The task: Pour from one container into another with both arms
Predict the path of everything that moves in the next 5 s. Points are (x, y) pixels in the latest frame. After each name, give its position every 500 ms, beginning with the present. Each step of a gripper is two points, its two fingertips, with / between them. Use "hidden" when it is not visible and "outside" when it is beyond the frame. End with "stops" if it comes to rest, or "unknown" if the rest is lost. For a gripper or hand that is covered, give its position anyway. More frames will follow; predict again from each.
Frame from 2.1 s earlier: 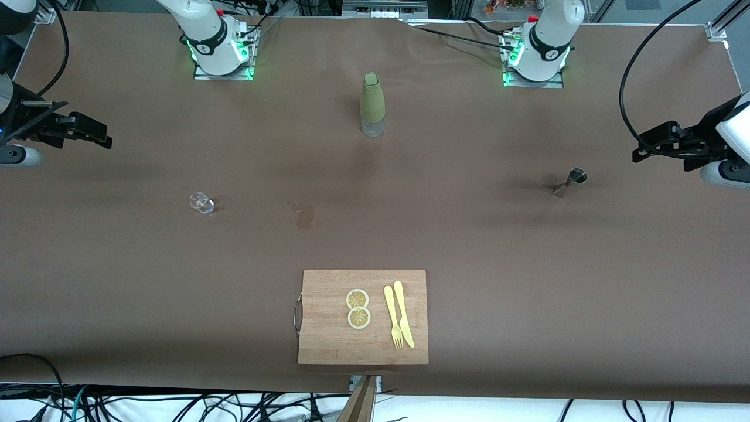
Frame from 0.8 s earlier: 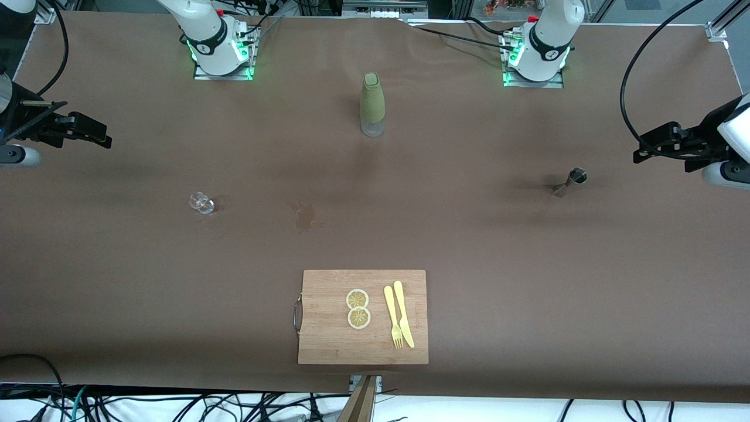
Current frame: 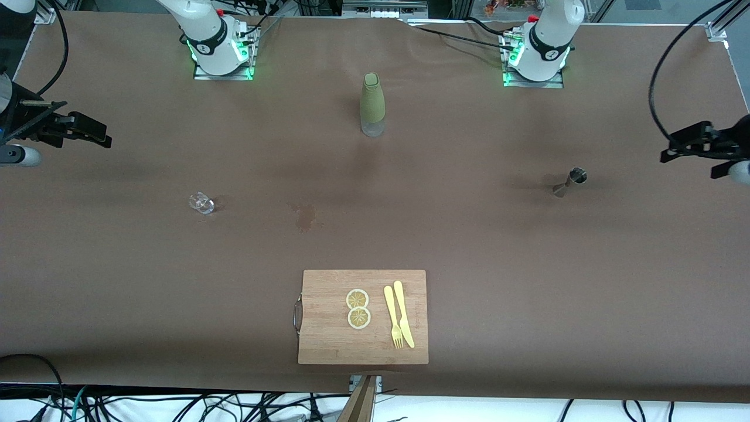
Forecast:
robot's left gripper: (664, 157)/(710, 172) (689, 154)/(729, 179) (691, 153)/(715, 186) (678, 151)/(691, 188) (668, 153)/(674, 189) (648, 159)/(650, 194) (625, 167)/(627, 199) (606, 173)/(609, 203) (587, 169)/(589, 198) (573, 167)/(573, 196) (568, 167)/(566, 196)
robot's right gripper: (62, 143)/(107, 144) (62, 143)/(107, 144) (62, 143)/(106, 144) (59, 143)/(104, 144) (59, 143)/(104, 144) (64, 143)/(107, 143) (73, 170)/(108, 157) (99, 186)/(121, 163) (129, 188)/(140, 162) (151, 196)/(157, 166) (177, 212)/(180, 181)

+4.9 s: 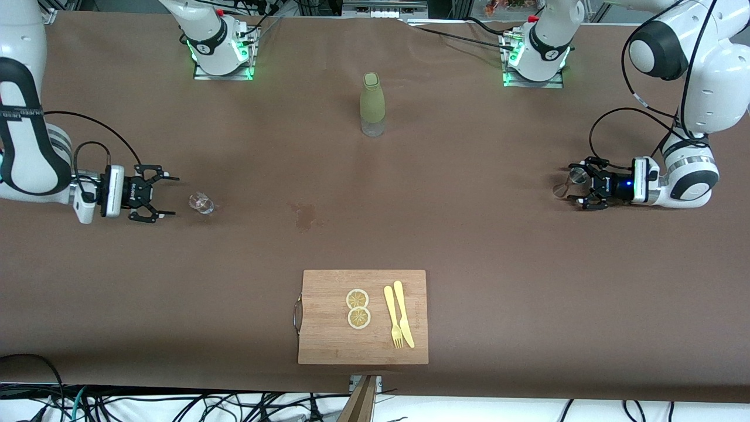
small clear glass: (202, 203) (202, 203) (202, 203) (201, 202) (201, 200) (203, 204) (213, 209) (239, 209) (265, 210) (290, 210) (302, 206)
metal jigger: (570, 182) (570, 182) (570, 182) (570, 182) (568, 182) (547, 189) (486, 205) (423, 214) (373, 214) (340, 203) (329, 204)
robot's left gripper: (569, 167)/(568, 196) (565, 169)/(564, 197) (564, 170)/(563, 195) (564, 173)/(563, 192) (562, 179)/(562, 186) (545, 189)/(545, 196) (480, 204)/(479, 211) (413, 216)/(413, 223) (366, 216)/(366, 224) (334, 201)/(334, 208) (325, 202)/(325, 209)
robot's right gripper: (173, 211)/(177, 180) (194, 217)/(198, 188) (208, 217)/(211, 188) (214, 211)/(215, 190) (221, 205)/(221, 196) (224, 209)/(224, 200) (232, 215)/(233, 205) (253, 220)/(254, 210) (289, 218)/(291, 207) (311, 221)/(313, 211) (320, 218)/(322, 208)

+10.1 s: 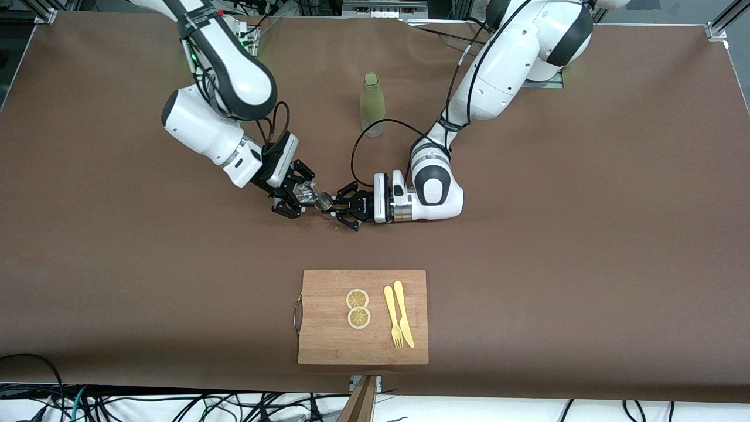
small clear glass: (306, 195) (282, 202) (261, 200) (239, 199) (218, 198) (219, 193) stops
metal jigger: (325, 204) (347, 218) (421, 207) (495, 196) (570, 185) (577, 178) stops
robot's left gripper: (321, 205)/(321, 212) (339, 219)/(339, 226) (391, 222)/(391, 229) (492, 208)/(492, 215) (561, 185)/(561, 192) (570, 175)/(571, 182) (573, 175)/(573, 182) (570, 175)/(571, 181) (590, 171)/(589, 196) (602, 176)/(597, 206) (618, 180)/(615, 211)
robot's right gripper: (315, 210)/(317, 202) (298, 217)/(302, 209) (256, 227)/(260, 219) (249, 217)/(251, 209) (240, 204)/(241, 196) (239, 197)/(239, 189) (231, 206)/(231, 182) (182, 202)/(183, 173) (140, 190)/(148, 159) (127, 187)/(142, 161) (92, 178)/(120, 158)

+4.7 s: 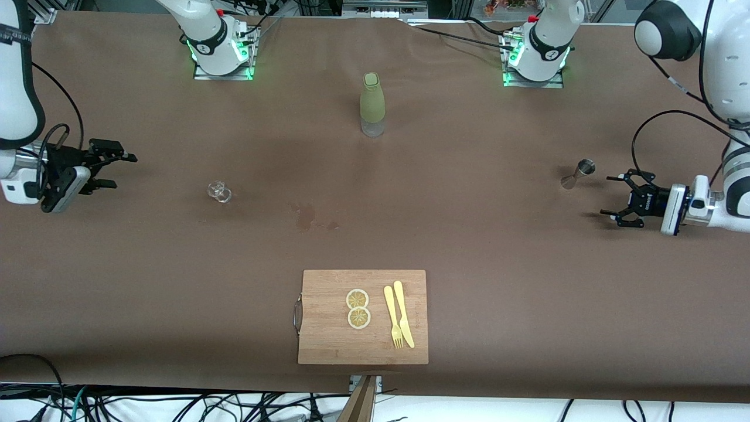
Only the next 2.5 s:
robot's left gripper: (605, 179)/(600, 210) (623, 183)/(625, 213) (620, 173)/(634, 204) (633, 186)/(663, 215) (624, 156)/(666, 167) (634, 137)/(679, 144)
robot's right gripper: (116, 184)/(135, 160) (77, 171)/(111, 158) (51, 162)/(97, 162) (28, 151)/(75, 154) (33, 156)/(80, 159) (48, 159)/(93, 160)

